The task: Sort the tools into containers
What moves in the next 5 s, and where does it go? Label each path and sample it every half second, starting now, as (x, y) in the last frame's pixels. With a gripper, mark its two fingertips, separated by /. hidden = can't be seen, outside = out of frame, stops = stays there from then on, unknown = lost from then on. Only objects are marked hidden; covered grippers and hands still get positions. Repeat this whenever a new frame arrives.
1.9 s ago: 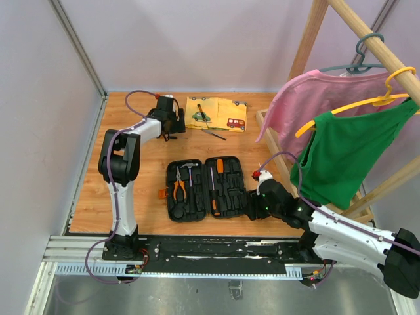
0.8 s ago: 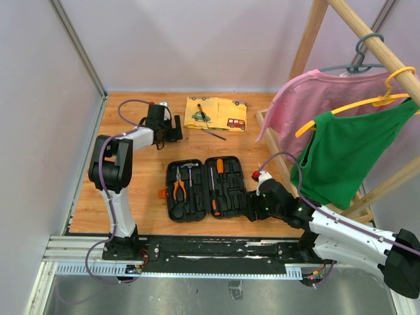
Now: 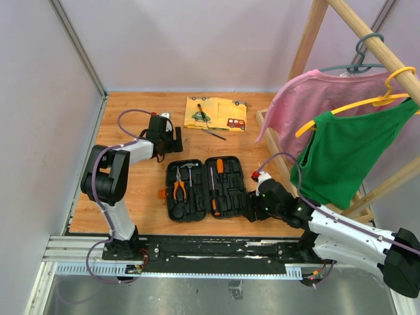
small black and orange screwdriver: (171, 147) (168, 148) (168, 149) (169, 148) (190, 155) (221, 179) (236, 189) (239, 188) (240, 191) stops
robot's left gripper: (166, 149)/(182, 148) (169, 151)/(174, 150) (171, 150)/(173, 150) (167, 144)/(169, 143) (188, 149)/(190, 148) (219, 179)/(221, 178) (238, 186)/(240, 185) (240, 187)/(242, 186) (235, 193)/(240, 191) (236, 191)/(243, 189) (213, 181)/(221, 179)
robot's right gripper: (244, 213)/(254, 209) (244, 213)/(253, 209) (243, 213)/(254, 209) (246, 212)/(256, 209) (251, 203)/(262, 201) (255, 201)/(266, 200) (257, 203)/(268, 202) (258, 204)/(269, 203) (258, 205)/(269, 204) (257, 205)/(269, 204) (249, 206)/(261, 202)

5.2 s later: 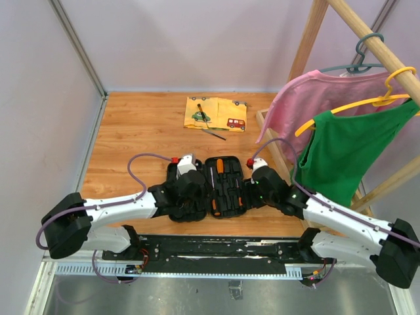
robot's left gripper: (204, 188)/(212, 186) (202, 198)/(209, 197) (203, 197)/(210, 196) (203, 197)/(210, 196) (204, 197)/(210, 196) (205, 197)/(211, 196) stops
robot's right gripper: (242, 200)/(252, 196) (238, 193)/(243, 191) (237, 193)/(243, 191) (238, 191)/(241, 190) (240, 192)/(242, 191) (241, 193)/(243, 193) (241, 193)/(249, 191) (243, 191)/(247, 189) stops

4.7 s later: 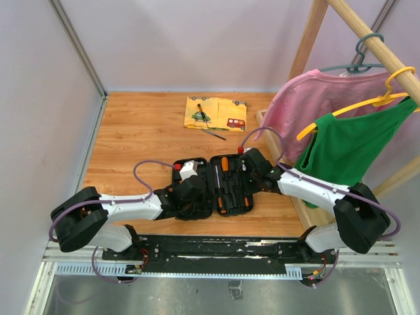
robot's left gripper: (207, 196)/(213, 195) (207, 196)/(213, 195) (207, 196)/(213, 195) (206, 197)/(211, 196) (199, 197)/(208, 196) (194, 177)/(204, 177) (177, 174)/(188, 173) (169, 179)/(180, 178) (170, 177)/(184, 178) (168, 176)/(186, 178) (166, 175)/(187, 177)
robot's right gripper: (243, 190)/(246, 189) (244, 191)/(245, 190) (244, 193)/(245, 193) (242, 194)/(247, 192) (240, 185)/(247, 182) (249, 190)/(259, 188) (241, 182)/(252, 179) (208, 155)/(218, 151) (206, 128)/(215, 126) (201, 119)/(209, 118) (201, 120)/(207, 119)

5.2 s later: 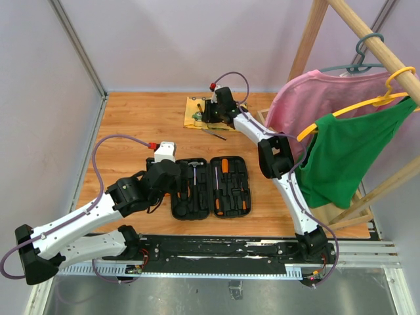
small black and orange screwdriver: (203, 116) (203, 117) (204, 117) (210, 122) (217, 139) (219, 140) (220, 140) (220, 140) (221, 141) (222, 141) (224, 132)
pink shirt on teal hanger: (331, 114) (331, 114) (332, 114) (334, 114) (337, 113) stops
robot's right gripper: (203, 120)/(208, 119) (204, 121)/(206, 120) (206, 121)/(206, 121) (211, 123)/(212, 123) (225, 139)/(225, 139) (225, 138)/(229, 136) (219, 141)/(224, 137) (218, 140)/(223, 136) (220, 144)/(224, 140) (222, 142)/(223, 141) (225, 134)/(226, 132)

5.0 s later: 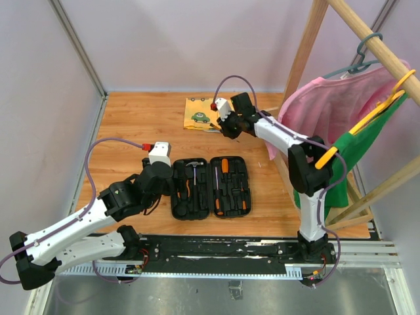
small black and orange screwdriver: (224, 133) (231, 131) (234, 167) (235, 194) (228, 205) (226, 204) (227, 200) (225, 190) (220, 189) (215, 187) (211, 184)
pink shirt on teal hanger: (338, 115) (341, 114) (332, 125) (328, 122) (331, 117) stops
robot's left gripper: (165, 174)/(187, 175) (165, 173)/(186, 175) (166, 172)/(187, 174) (170, 170)/(190, 175) (183, 177)/(200, 186) (195, 183)/(209, 195) (203, 191)/(215, 203) (207, 196)/(215, 204) (210, 200)/(212, 202) (208, 197)/(210, 199) (205, 194)/(207, 195)
robot's right gripper: (224, 135)/(226, 133) (231, 133)/(232, 132) (231, 166)/(233, 164) (230, 194)/(231, 191) (221, 211)/(222, 208) (222, 205)/(222, 202) (225, 201)/(225, 198) (219, 193)/(218, 191) (216, 192)/(215, 190) (219, 198)/(214, 185) (226, 204)/(230, 185)

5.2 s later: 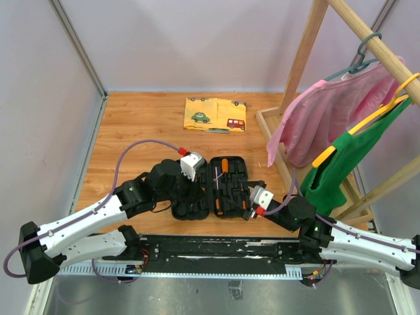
small black and orange screwdriver: (209, 183) (208, 183) (207, 182) (206, 182) (205, 181) (212, 180) (227, 185) (234, 193) stops
robot's left gripper: (204, 193)/(206, 194) (203, 191)/(205, 193) (202, 190)/(204, 191) (202, 191)/(204, 192) (201, 191)/(203, 193) (198, 189)/(208, 196) (197, 189)/(208, 196) (194, 186)/(206, 194) (186, 180)/(200, 186) stops
robot's right gripper: (228, 198)/(237, 180) (215, 186)/(231, 175) (210, 180)/(221, 180) (204, 178)/(210, 181) (196, 179)/(197, 180) (204, 177)/(205, 178) (227, 181)/(230, 181) (240, 188)/(243, 188) (233, 191)/(236, 190) (233, 195)/(236, 195) (230, 198)/(236, 197)

